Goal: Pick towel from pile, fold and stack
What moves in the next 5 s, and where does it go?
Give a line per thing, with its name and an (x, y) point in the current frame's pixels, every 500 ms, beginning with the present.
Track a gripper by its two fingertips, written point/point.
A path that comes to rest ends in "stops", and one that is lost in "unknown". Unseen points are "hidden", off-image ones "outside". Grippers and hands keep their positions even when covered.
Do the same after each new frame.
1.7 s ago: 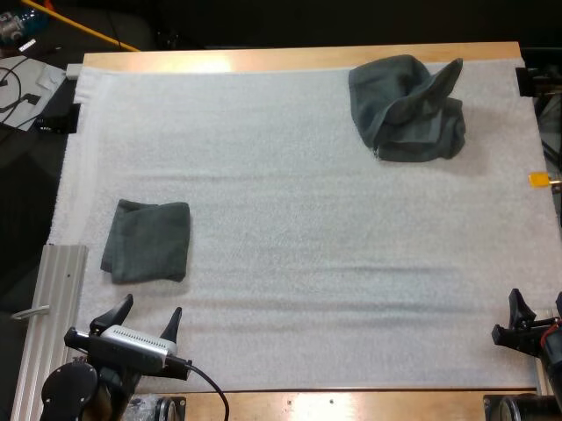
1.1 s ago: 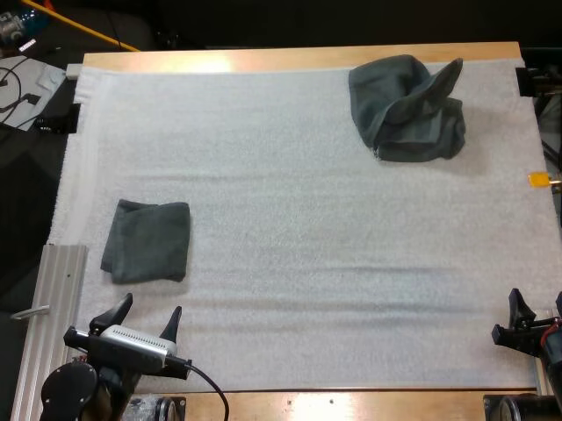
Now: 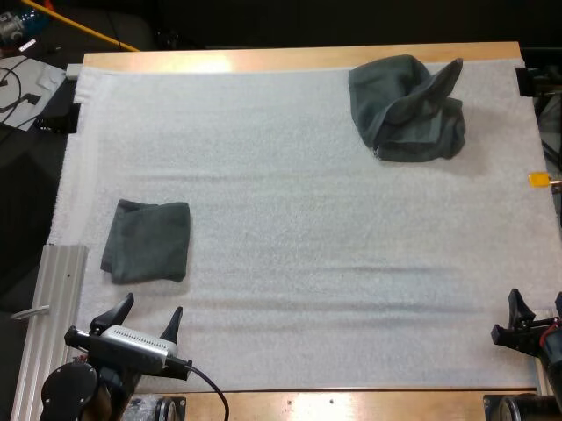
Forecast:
left gripper: (131, 294)/(181, 307) (131, 294)/(181, 307) (131, 294)/(181, 307) (130, 293)/(180, 306) (131, 290)/(181, 305) (140, 283)/(189, 305) (153, 273)/(200, 303) (158, 266)/(205, 299) stops
right gripper: (515, 289)/(560, 293) (514, 290)/(560, 293) (514, 290)/(559, 294) (514, 290)/(559, 294) (512, 287)/(558, 290) (503, 279)/(549, 277) (486, 252)/(528, 247) (463, 199)/(488, 201) (430, 153)/(438, 163) (395, 122)/(403, 133) (373, 109)/(382, 124)

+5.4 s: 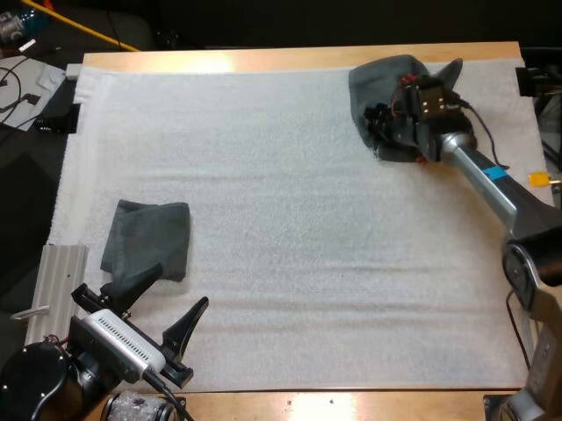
dark gray towel: (400, 96) (400, 96) (386, 124) (373, 152) (332, 246) (335, 264) (348, 250) (352, 245) stops
left gripper: (161, 266)/(206, 298) (162, 267)/(207, 299) (162, 267)/(208, 299) (162, 267)/(208, 300) (162, 267)/(208, 300) (162, 267)/(208, 300) (162, 267)/(208, 300) (162, 267)/(208, 300) (167, 280)/(210, 312) (173, 298)/(213, 329) (178, 305)/(216, 336)
right gripper: (366, 111)/(375, 125) (360, 111)/(365, 118) (354, 132)/(359, 137) (347, 153)/(352, 157) (306, 246)/(311, 251) (328, 242)/(332, 246) (355, 208)/(371, 195) (382, 227)/(398, 211) (394, 262)/(407, 247) (391, 274)/(406, 261) (396, 265)/(405, 266)

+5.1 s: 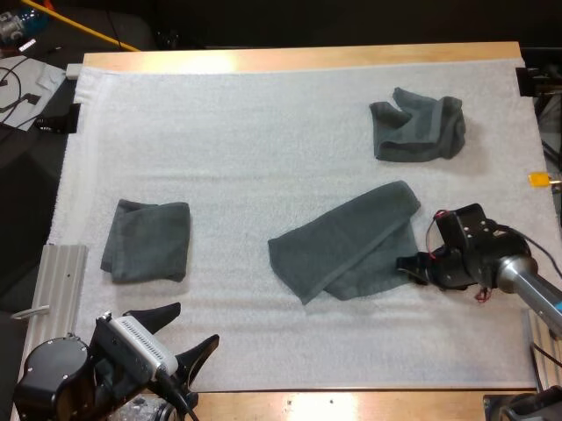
dark gray towel: (352, 245) (352, 245) (358, 250) (365, 257) (366, 258) (366, 258) (366, 258) (367, 258) (369, 258) (373, 259) (375, 271)
left gripper: (179, 305)/(217, 337) (181, 305)/(218, 337) (197, 299)/(231, 333) (238, 291)/(265, 327) (292, 292)/(309, 327) (307, 285)/(320, 317) (318, 286)/(329, 316) (320, 288)/(327, 306) (319, 288)/(324, 294) (315, 272)/(318, 278) (296, 255)/(299, 260)
right gripper: (397, 262)/(405, 267) (393, 259)/(399, 265) (397, 267)/(401, 271) (404, 276)/(407, 280) (405, 278)/(408, 282) (406, 278)/(409, 281) (406, 278)/(409, 282) (406, 278)/(410, 281) (407, 277)/(411, 280) (417, 272)/(421, 276) (447, 264)/(449, 268)

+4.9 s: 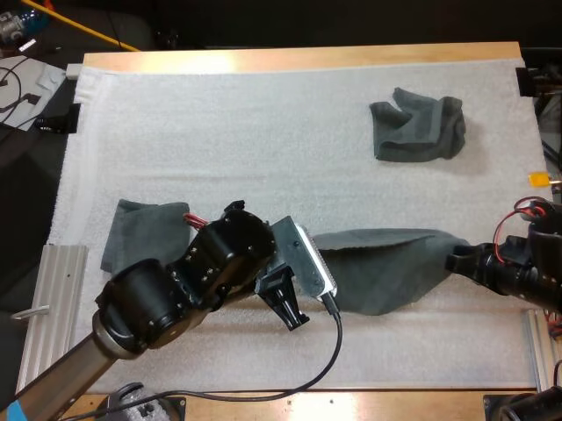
dark gray towel: (376, 266) (371, 290) (357, 305) (337, 298) (331, 257) (329, 242) stops
left gripper: (299, 250)/(302, 255) (284, 275)/(288, 280) (276, 282)/(280, 287) (275, 262)/(279, 267) (268, 210)/(272, 215) (263, 190)/(267, 195) (255, 186)/(264, 196) (241, 184)/(258, 202) (228, 182)/(253, 208) (221, 209)/(249, 239) (237, 252)/(262, 282)
right gripper: (446, 261)/(449, 264) (449, 278)/(452, 283) (425, 288)/(428, 292) (379, 275)/(383, 279) (368, 218)/(371, 221) (373, 188)/(375, 191) (380, 189)/(385, 190) (390, 200)/(399, 198) (401, 212)/(414, 205) (406, 231)/(421, 223) (402, 250)/(418, 241)

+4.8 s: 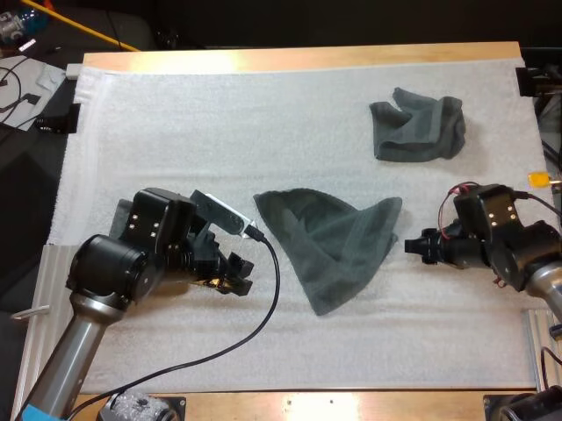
dark gray towel: (330, 240) (330, 240) (330, 240) (330, 240) (337, 241) (349, 242) (352, 243) (355, 243) (356, 243) (358, 243) (369, 242)
left gripper: (225, 237)/(251, 267) (256, 274)/(278, 305) (258, 273)/(279, 305) (260, 273)/(281, 304) (268, 275)/(288, 307) (281, 279)/(299, 310) (307, 281)/(325, 311) (331, 283)/(347, 311) (339, 285)/(351, 305) (339, 285)/(343, 291) (330, 271)/(333, 276)
right gripper: (405, 246)/(421, 236) (398, 256)/(414, 248) (381, 246)/(396, 246) (371, 233)/(384, 240) (373, 228)/(382, 236) (381, 231)/(385, 234) (384, 233)/(387, 236) (386, 234)/(389, 238) (386, 235)/(390, 239) (388, 234)/(392, 238) (400, 235)/(403, 239)

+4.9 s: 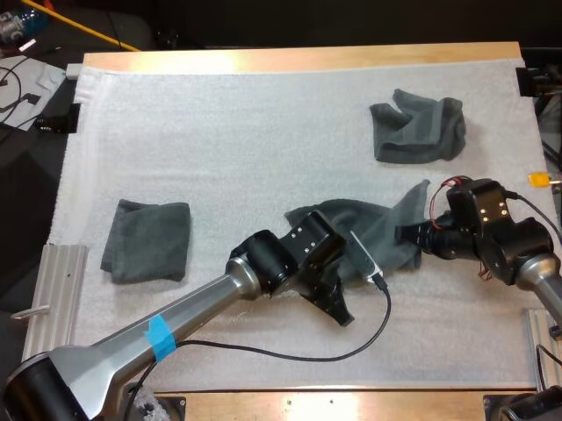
dark gray towel: (365, 239) (383, 253) (364, 279) (353, 267) (341, 255) (332, 242) (335, 232) (338, 225) stops
left gripper: (334, 272)/(337, 277) (314, 268)/(318, 274) (283, 287)/(286, 292) (282, 263)/(285, 268) (281, 239)/(284, 243) (280, 216)/(284, 221) (274, 190)/(287, 203) (264, 168)/(288, 190) (244, 173)/(271, 199) (225, 208)/(251, 236) (213, 229)/(240, 258)
right gripper: (395, 232)/(399, 235) (418, 249)/(421, 253) (417, 278)/(421, 282) (397, 251)/(401, 255) (377, 225)/(380, 229) (361, 198)/(365, 202) (361, 180)/(370, 188) (365, 172)/(378, 180) (391, 201)/(400, 193) (409, 233)/(421, 224) (421, 253)/(435, 242)

